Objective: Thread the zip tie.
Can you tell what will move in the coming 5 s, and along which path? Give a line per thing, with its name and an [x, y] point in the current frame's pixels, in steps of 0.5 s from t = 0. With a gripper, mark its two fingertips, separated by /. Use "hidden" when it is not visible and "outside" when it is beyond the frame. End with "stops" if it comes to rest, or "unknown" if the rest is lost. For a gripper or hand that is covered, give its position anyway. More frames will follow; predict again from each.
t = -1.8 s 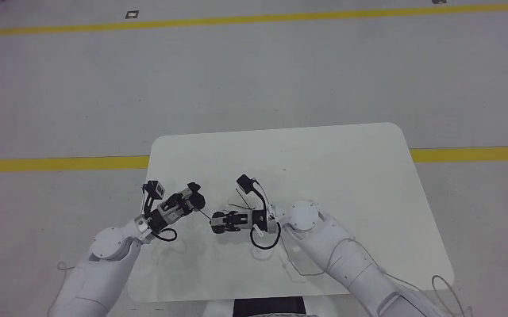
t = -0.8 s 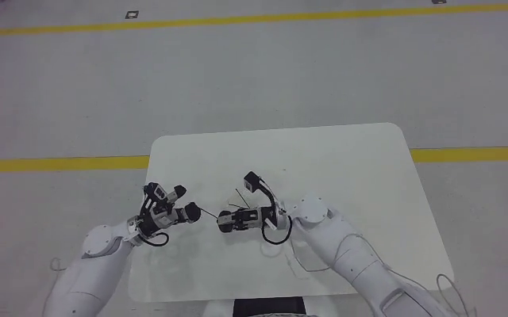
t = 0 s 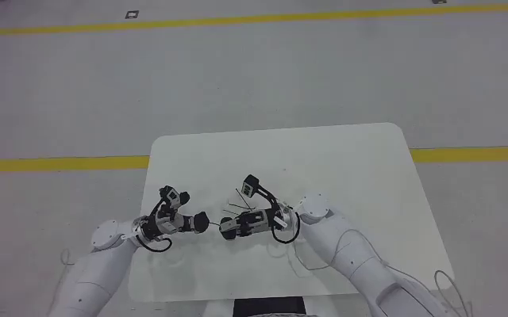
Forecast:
robot's left gripper: [207, 221]/[184, 194] [212, 222]/[189, 194] [216, 229]/[196, 200] [218, 226]/[209, 211] [216, 224]/[212, 217] [214, 223]/[212, 219] [214, 223]/[213, 221] stops

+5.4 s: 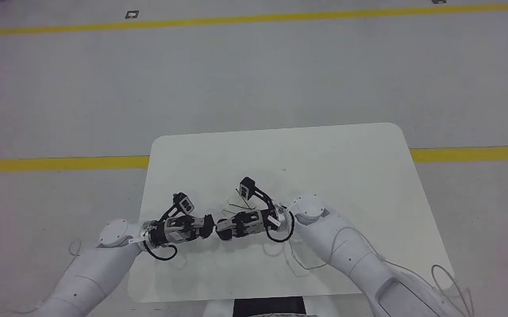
black zip tie: [203, 224] [197, 218] [193, 213] [190, 206] [190, 205] [187, 204] stops
robot's left gripper: [212, 222]/[212, 221] [207, 215]/[207, 215] [204, 209]/[204, 209] [202, 208]/[202, 208] [200, 206]/[200, 205] [197, 205]/[197, 204] stops
robot's right gripper: [213, 229]/[213, 230] [226, 208]/[225, 229] [228, 205]/[226, 226] [228, 205]/[226, 226] [228, 205]/[226, 226] [228, 205]/[226, 226] [228, 205]/[226, 226] [219, 207]/[236, 214] [222, 215]/[251, 206] [222, 215]/[254, 197] [211, 223]/[246, 201]

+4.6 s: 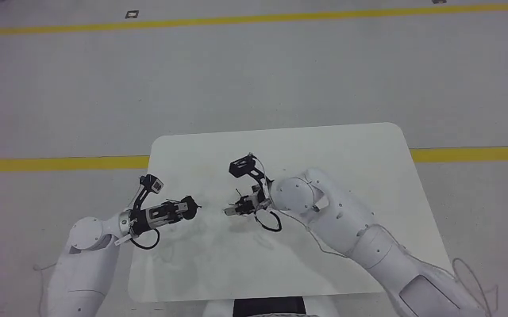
robot's right gripper: [222, 215]/[254, 195] [211, 222]/[246, 200] [211, 225]/[246, 202] [211, 224]/[246, 202] [220, 214]/[239, 203] [225, 211]/[243, 200] [226, 212]/[244, 201] [226, 213]/[243, 202] [228, 212]/[245, 201] [230, 211]/[245, 202] [234, 207]/[243, 202]

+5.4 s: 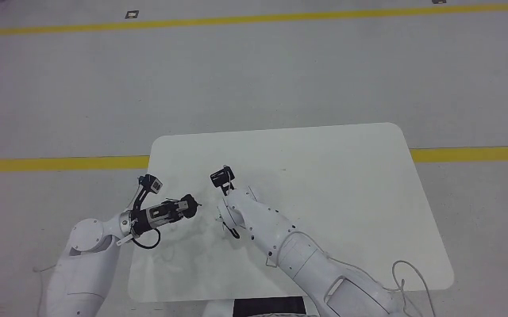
black zip tie: hidden hidden hidden hidden [233, 200] [222, 201] [222, 193] [212, 189] [210, 187] stops
robot's left gripper: [194, 201]/[194, 201] [194, 201]/[194, 201] [194, 201]/[194, 201] [194, 201]/[194, 201] [194, 201]/[194, 201] [194, 201]/[194, 201] [190, 199]/[190, 198] [190, 194]/[189, 194] stops
robot's right gripper: [235, 205]/[242, 201] [240, 204]/[241, 203] [239, 203]/[239, 203] [232, 200]/[233, 200] [228, 201]/[229, 201] [217, 204]/[218, 204] [217, 196]/[217, 196] [206, 192]/[206, 192] [205, 188]/[205, 188] stops

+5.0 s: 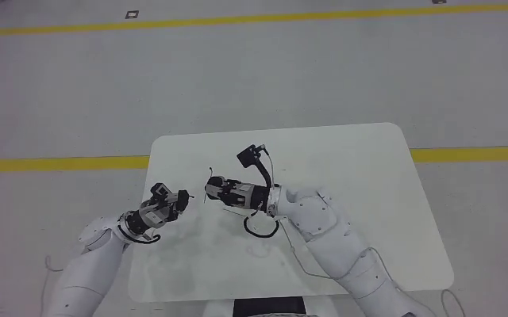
robot's right gripper: [202, 188]/[202, 188] [202, 182]/[203, 182] [198, 184]/[198, 183] [196, 184]/[197, 184] [193, 187]/[194, 186] stops

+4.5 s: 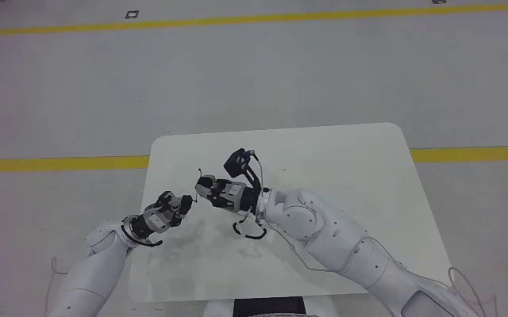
black zip tie: [181, 199] [181, 199] [181, 199] [181, 199] [180, 197] [182, 199] [183, 199] [180, 198] [178, 197] [171, 193] [170, 192]
robot's left gripper: [190, 198]/[190, 198] [190, 198]/[190, 198] [190, 198]/[190, 198] [191, 198]/[190, 198] [189, 196]/[189, 195] [191, 198]/[190, 197] [192, 199]/[192, 199] [189, 197]/[189, 196] [187, 195]/[187, 194] [181, 190]/[180, 190] [179, 189]/[178, 188]

